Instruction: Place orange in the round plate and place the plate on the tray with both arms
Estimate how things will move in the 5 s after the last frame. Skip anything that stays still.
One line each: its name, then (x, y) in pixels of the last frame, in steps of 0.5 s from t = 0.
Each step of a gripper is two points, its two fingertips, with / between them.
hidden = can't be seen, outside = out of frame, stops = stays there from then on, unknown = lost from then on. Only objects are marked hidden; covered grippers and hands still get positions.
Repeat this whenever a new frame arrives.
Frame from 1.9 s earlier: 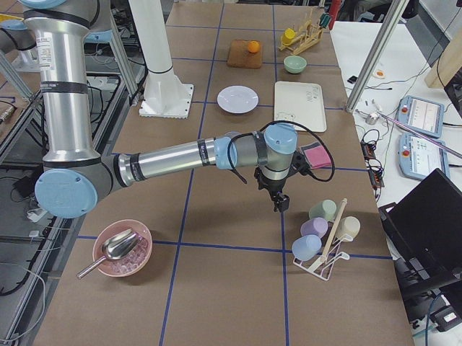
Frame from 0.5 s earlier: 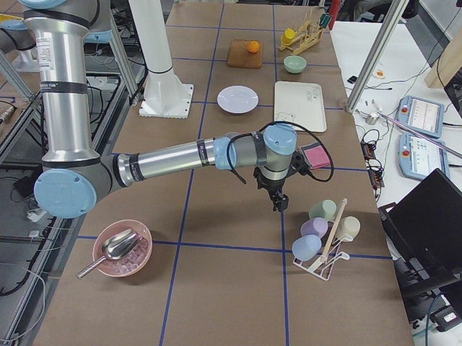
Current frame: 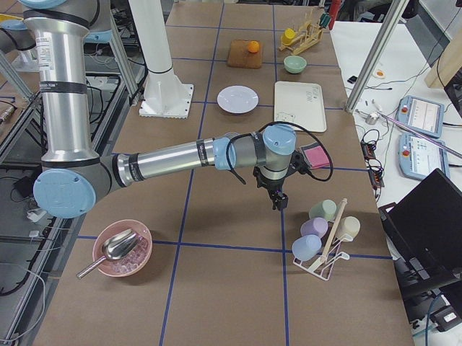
robot's left gripper: outside/(264, 5) (269, 0)/(263, 6) (269, 2)/(263, 7) (267, 4)/(262, 10) (261, 29)/(254, 35) (257, 40)/(250, 46) (257, 42)/(250, 48) (257, 44)/(250, 50) stops
robot's right gripper: (260, 188)/(275, 208) (261, 181)/(276, 201) (261, 176)/(276, 195) (261, 175)/(276, 194) (260, 175)/(275, 194) stops

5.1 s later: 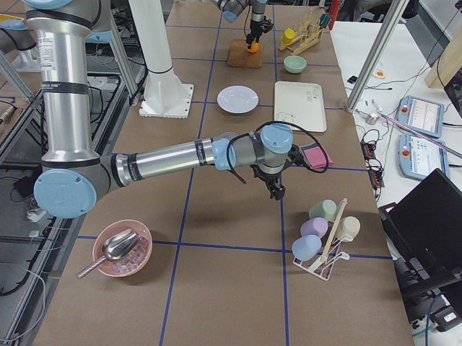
orange: (253, 47) (253, 47) (252, 54) (251, 62) (247, 74) (243, 86) (240, 95) (239, 97) stops
robot's left gripper: (256, 47)/(248, 52) (255, 47)/(249, 52) (256, 49)/(251, 53) (252, 63)/(250, 67) (243, 80)/(241, 86) (241, 91)/(238, 98) (241, 95)/(239, 102) (240, 95)/(238, 102) (241, 93)/(238, 103) (244, 86)/(240, 95) (254, 64)/(250, 71)
robot's right gripper: (257, 177)/(272, 196) (257, 177)/(272, 196) (257, 177)/(272, 196) (256, 177)/(271, 196) (255, 175)/(269, 194) (254, 174)/(269, 193) (254, 175)/(268, 193) (254, 175)/(268, 193) (254, 175)/(268, 193) (256, 169)/(268, 188) (258, 149)/(264, 168)

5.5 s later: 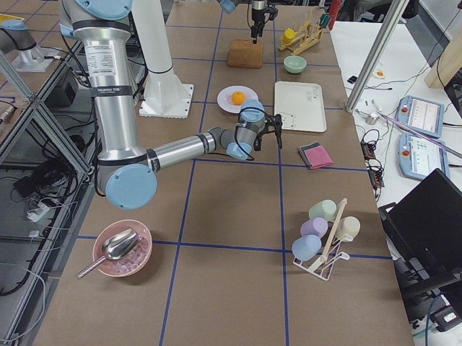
orange: (238, 99) (238, 99) (238, 99) (238, 99) (239, 98) (244, 95) (250, 91) (266, 88) (288, 86) (299, 87) (302, 92)
round white plate: (238, 99) (238, 99) (238, 99) (238, 99) (238, 99) (242, 95) (246, 92) (262, 89) (282, 86) (294, 87) (296, 93)
robot's left gripper: (260, 41)/(254, 48) (264, 31)/(258, 38) stops
robot's right gripper: (259, 128)/(259, 146) (248, 107)/(245, 124) (241, 100)/(237, 117) (237, 99)/(233, 116) (238, 100)/(234, 113) (238, 104)/(238, 106) (243, 100)/(243, 100) (254, 90)/(254, 91) (274, 90)/(273, 91) (290, 93)/(290, 94) (292, 100)/(292, 101)

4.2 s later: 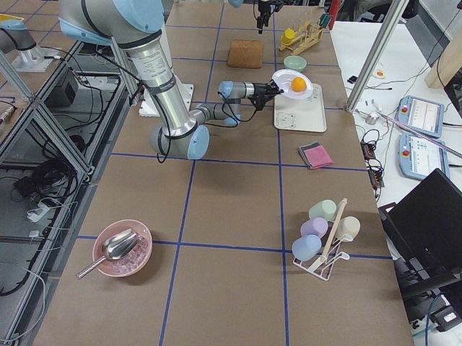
orange: (298, 84) (301, 90) (303, 95) (305, 99) stops
round white plate: (292, 84) (295, 90) (297, 95) (299, 99) stops
robot's left gripper: (265, 31)/(260, 37) (266, 31)/(261, 38) (266, 31)/(261, 38) (266, 31)/(261, 38) (266, 31)/(261, 38) (265, 30)/(259, 36) (264, 28)/(258, 34) (265, 22)/(257, 28) (266, 10)/(258, 16) (264, 1)/(257, 6) (261, 0)/(255, 5)
robot's right gripper: (284, 92)/(283, 93) (292, 97)/(291, 98) (291, 103)/(291, 104) (289, 100)/(283, 109) (270, 91)/(263, 105) (254, 88)/(253, 105) (268, 114)/(271, 133) (269, 151)/(279, 170) (272, 185)/(286, 202) (270, 201)/(286, 220) (262, 200)/(276, 220)

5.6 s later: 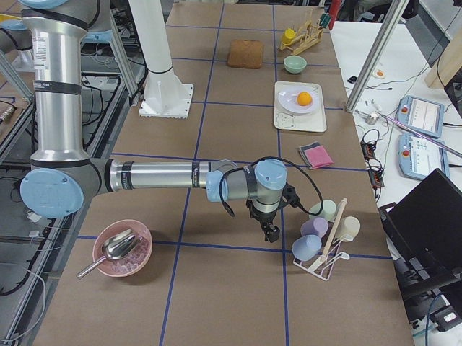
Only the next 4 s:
robot's left gripper: outside/(256, 5) (261, 1)/(255, 5) (263, 1)/(257, 6) (265, 1)/(260, 6) (268, 0)/(262, 5) stops
robot's right gripper: (253, 218)/(267, 239) (251, 218)/(264, 239) (252, 206)/(266, 227) (249, 208)/(262, 228) (252, 205)/(266, 225) stops

